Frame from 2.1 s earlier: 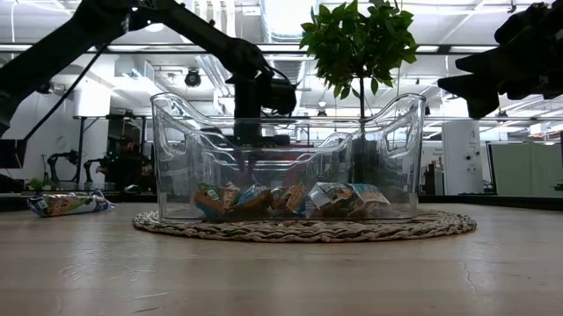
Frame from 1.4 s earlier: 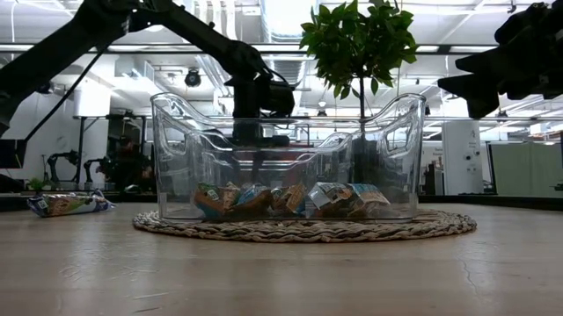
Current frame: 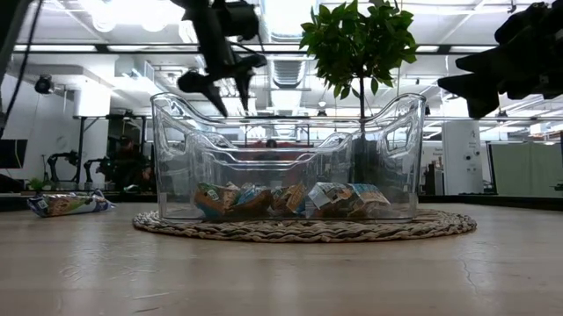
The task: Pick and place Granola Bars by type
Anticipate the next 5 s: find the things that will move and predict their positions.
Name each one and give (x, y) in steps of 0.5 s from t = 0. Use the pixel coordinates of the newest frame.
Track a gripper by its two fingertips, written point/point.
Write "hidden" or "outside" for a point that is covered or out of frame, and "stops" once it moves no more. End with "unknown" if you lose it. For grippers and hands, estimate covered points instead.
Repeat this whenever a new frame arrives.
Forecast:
blue granola bar: (93, 197) (93, 197) (93, 197) (93, 197) (93, 197) (93, 197) (93, 197) (92, 190) (105, 149) (130, 102) (173, 104)
robot's left gripper: (228, 116)/(247, 111) (164, 122)/(185, 117) (135, 144)/(158, 140) (88, 146)/(116, 149) (65, 169)/(92, 178) (70, 190)/(98, 198) (68, 204)/(95, 210) (82, 206)/(83, 206) (107, 142)/(107, 142) (116, 106)/(116, 106) (166, 113)/(166, 113)

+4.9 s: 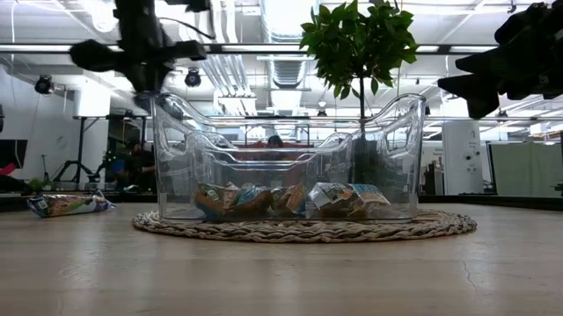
blue granola bar: (156, 104) (242, 104) (266, 129) (290, 155) (303, 175) (306, 184) hidden hidden hidden hidden hidden
robot's left gripper: (151, 113)/(151, 113) (236, 108)/(236, 108) (293, 130)/(293, 130) (297, 160)/(297, 160) (312, 177)/(312, 177) (312, 182)/(317, 181) (296, 160)/(316, 156) (252, 126)/(284, 121) (166, 120)/(200, 116) (101, 146)/(137, 145) (61, 175)/(99, 178)

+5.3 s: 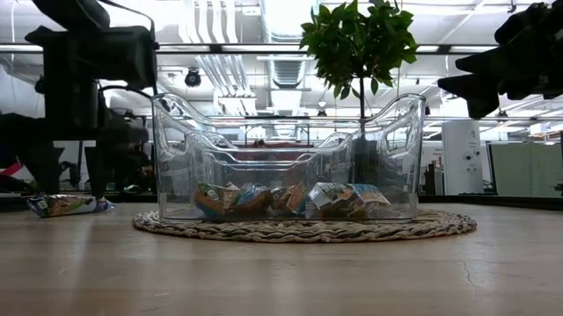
purple and green granola bar: (70, 205) (79, 188) (87, 171) (118, 145) (181, 105) (235, 114) (263, 135) (277, 155) (291, 176) hidden hidden
robot's left gripper: (54, 197)/(95, 199) (49, 216)/(82, 216) (60, 207)/(70, 207) (113, 142)/(118, 142) (178, 104)/(182, 103) (235, 118)/(238, 118) (268, 142)/(272, 141) (279, 174)/(283, 174) (292, 178)/(296, 177) (279, 183)/(297, 180) (264, 126)/(282, 123)

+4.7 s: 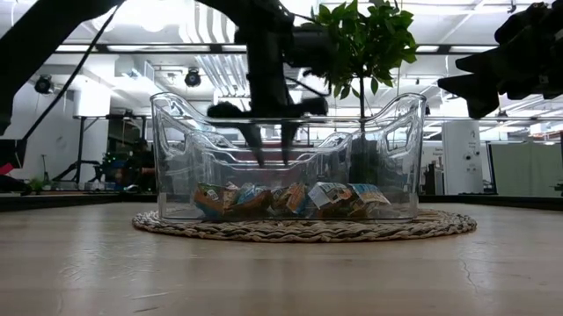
robot's left gripper: (265, 168)/(285, 167) (265, 100)/(279, 95) (232, 54)/(234, 44) (127, 54)/(86, 30) (48, 109)/outside outside outside outside outside outside outside

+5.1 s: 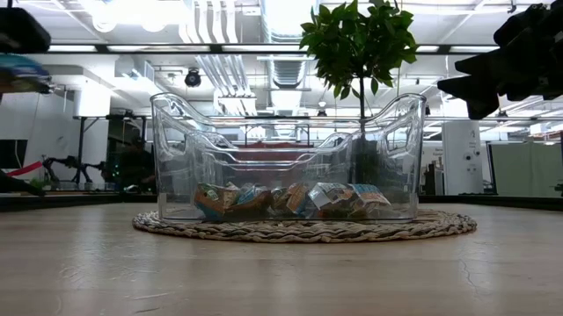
blue granola bar: (7, 75) (97, 90) (152, 106) (208, 122) (263, 138) (271, 162) (281, 178) (281, 183) (275, 185) stops
robot's left gripper: outside (89, 98)/(89, 98) (175, 107)/(175, 107) (257, 118)/(257, 118) (268, 149)/(268, 149) (272, 167)/(272, 167) (283, 187)/(283, 187) (284, 185)/(292, 182) (278, 178)/(298, 172) (282, 118)/(299, 109) (262, 63)/(272, 51)

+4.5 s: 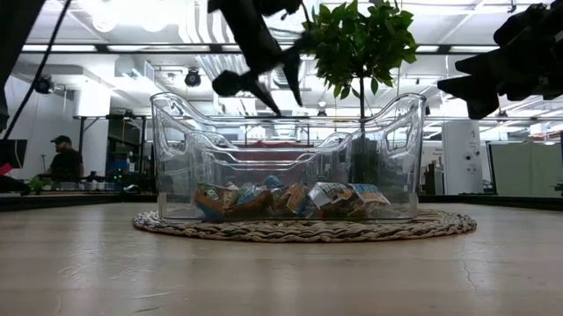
robot's left gripper: (282, 118)/(299, 109) (262, 63)/(272, 51) (204, 49)/(202, 32) (159, 89)/(153, 73) (144, 111)/(138, 97) (144, 115)/(141, 104) (144, 105)/(136, 92) (150, 106)/(146, 93) stops

